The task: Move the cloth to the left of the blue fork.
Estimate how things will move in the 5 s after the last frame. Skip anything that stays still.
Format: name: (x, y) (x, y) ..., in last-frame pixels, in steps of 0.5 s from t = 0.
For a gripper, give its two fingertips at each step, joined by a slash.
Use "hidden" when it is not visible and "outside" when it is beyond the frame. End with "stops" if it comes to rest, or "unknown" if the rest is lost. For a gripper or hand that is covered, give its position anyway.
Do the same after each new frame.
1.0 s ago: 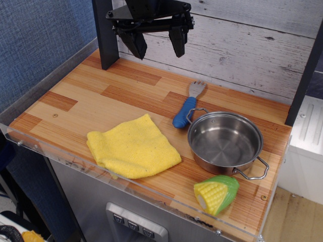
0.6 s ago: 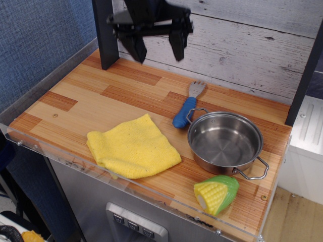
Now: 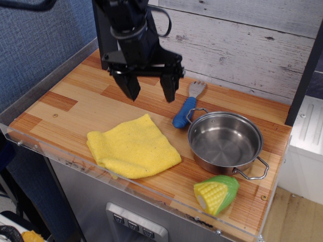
yellow cloth: (133, 148) (133, 148) (133, 148) (132, 144) (131, 140) (129, 124) (131, 108) (130, 93) (126, 90) stops
black robot gripper: (134, 100)/(170, 102) (121, 121)/(156, 126) (121, 141)/(154, 150) (121, 138)/(154, 146) (122, 134)/(154, 142) (121, 118)/(153, 124) (123, 103)/(153, 108) (122, 88)/(151, 92) (118, 80)/(149, 81) (112, 50)/(145, 47) (105, 20)/(141, 14)

